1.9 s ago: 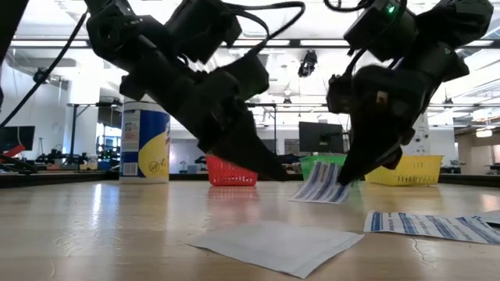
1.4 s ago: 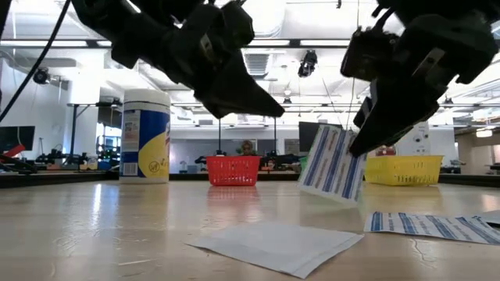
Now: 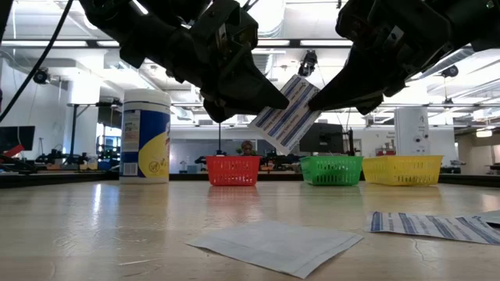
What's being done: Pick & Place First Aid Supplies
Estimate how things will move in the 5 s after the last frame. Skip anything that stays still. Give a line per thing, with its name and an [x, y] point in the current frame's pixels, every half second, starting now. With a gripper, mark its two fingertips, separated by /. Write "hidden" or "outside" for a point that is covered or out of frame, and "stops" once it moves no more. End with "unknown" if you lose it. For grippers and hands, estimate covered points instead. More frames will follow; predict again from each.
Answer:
blue-striped bandage packet: [285, 115] [285, 116] [271, 128] [250, 134] [238, 144] [238, 148] hidden hidden hidden hidden hidden
robot's left gripper: [281, 109]/[283, 102] [281, 106]/[281, 106] [264, 122]/[264, 122] [248, 122]/[248, 122] [233, 142]/[233, 142] [231, 144]/[234, 143] [241, 124]/[245, 121] [250, 85]/[248, 77] [232, 70]/[223, 54] [259, 135]/[253, 123] [287, 128]/[287, 121]
robot's right gripper: [311, 109]/[311, 109] [312, 108]/[311, 110] [335, 101]/[334, 108] [340, 115]/[339, 119] [340, 119]/[339, 122] [340, 119]/[339, 122] [340, 119]/[339, 122] [340, 119]/[339, 122] [340, 119]/[340, 122] [425, 155]/[423, 159] outside

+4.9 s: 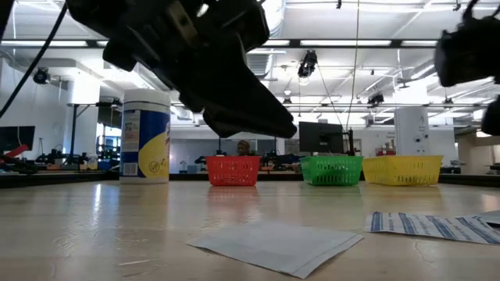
small wipe sachet: hidden hidden hidden hidden hidden hidden [457, 190] [434, 197] [434, 197] [373, 199] [364, 199]
robot's left gripper: [287, 122]/[285, 113] [288, 131]/[288, 124] [288, 131]/[288, 124] [287, 131]/[287, 124] [287, 132]/[287, 125] [286, 134]/[286, 128] [287, 134]/[288, 129] [303, 135]/[305, 132] [328, 163]/[331, 162] [322, 170]/[325, 169] [322, 170]/[325, 169]
robot's right gripper: outside outside outside outside outside outside [470, 198]/[470, 198] [416, 186]/[416, 186] [444, 191]/[444, 191] [397, 213]/[397, 213] [356, 199]/[356, 200]

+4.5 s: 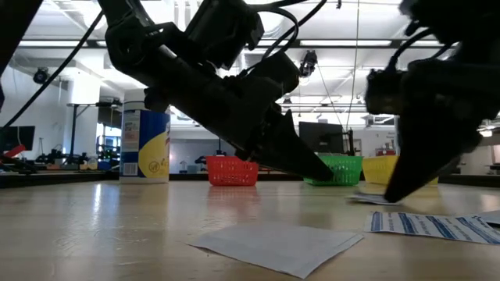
small wipe sachet: [373, 199] [364, 199] [354, 198] [344, 197] [344, 196] [344, 194] [344, 194] [344, 193] [346, 194] [346, 196] [347, 197]
robot's left gripper: [322, 170]/[325, 169] [322, 170]/[325, 169] [312, 179]/[315, 178] [300, 192]/[304, 191] [314, 172]/[318, 171] [312, 194]/[317, 194] [310, 198]/[314, 198] stops
robot's right gripper: [397, 213]/[397, 213] [356, 199]/[356, 200] [346, 188]/[346, 188] [347, 155]/[347, 155] [357, 138]/[357, 139] [359, 143]/[359, 143] [363, 161]/[364, 162] [360, 184]/[363, 187] [351, 182]/[354, 186] [357, 188]/[359, 192] [361, 197]/[362, 198]

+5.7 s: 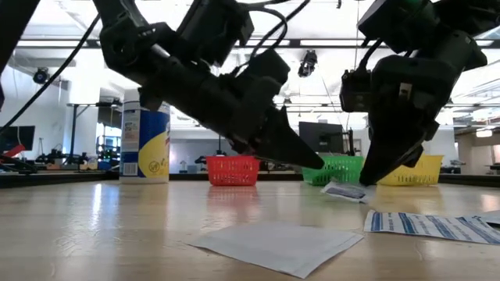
robot's left gripper: [312, 163]/[316, 162] [285, 134]/[288, 133] [263, 131]/[265, 129] [284, 131]/[287, 129] [317, 160]/[322, 160] [329, 177]/[334, 178] [322, 188]/[328, 189] [322, 195]/[328, 197] [324, 200]/[329, 201] stops
robot's right gripper: [363, 186]/[363, 186] [361, 155]/[361, 155] [344, 110]/[344, 110] [349, 132]/[349, 132] [359, 163]/[359, 163] [355, 163]/[355, 163] [355, 163]/[355, 163] [355, 163]/[356, 164] [354, 181]/[357, 184] [359, 193]/[362, 197] [365, 196]/[366, 198]

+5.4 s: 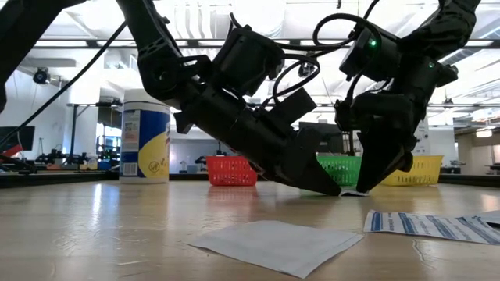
small wipe sachet: [351, 193] [353, 191] [352, 174] [340, 140] [330, 134] [325, 146] [323, 151] hidden hidden hidden hidden
robot's left gripper: [324, 198]/[329, 200] [326, 179]/[332, 180] [322, 173]/[327, 173] [302, 151]/[306, 151] [264, 122]/[265, 119] [247, 118]/[246, 114] [242, 96]/[235, 84] [258, 99]/[247, 82] [259, 139]/[244, 116] [265, 209]/[253, 193] [273, 228]/[264, 217]
robot's right gripper: [365, 197]/[365, 197] [367, 191]/[367, 191] [368, 177]/[368, 177] [353, 133]/[353, 133] [344, 132]/[344, 132] [335, 151]/[335, 151] [330, 147]/[331, 147] [318, 129]/[323, 133] [317, 104]/[319, 108] stops

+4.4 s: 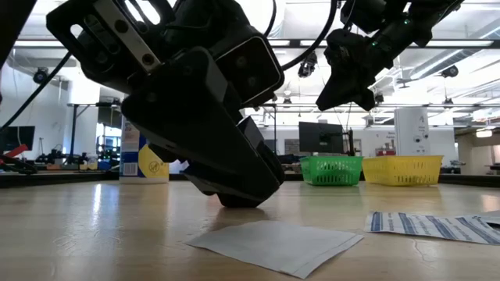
flat white gauze packet: [277, 245] [277, 245] [267, 240] [272, 218] [265, 202] [267, 196] [268, 195] [268, 195] [273, 196] [279, 197] [281, 194]
robot's left gripper: [267, 199]/[254, 181] [273, 221]/[264, 208] [261, 236]/[256, 234] [261, 214]/[259, 213] [261, 190]/[262, 191] [263, 179]/[265, 181] [254, 159]/[256, 160] [245, 187]/[247, 188] [248, 196]/[249, 197] [250, 198]/[251, 199] [252, 197]/[253, 198]
robot's right gripper: [317, 105]/[319, 108] [317, 104]/[320, 108] [318, 104]/[320, 108] [337, 112]/[338, 116] [364, 105]/[363, 109] [365, 120]/[366, 124] [338, 122]/[340, 127] [311, 142]/[315, 148] [285, 166]/[291, 172] [287, 186]/[294, 191] [292, 191]/[299, 198]

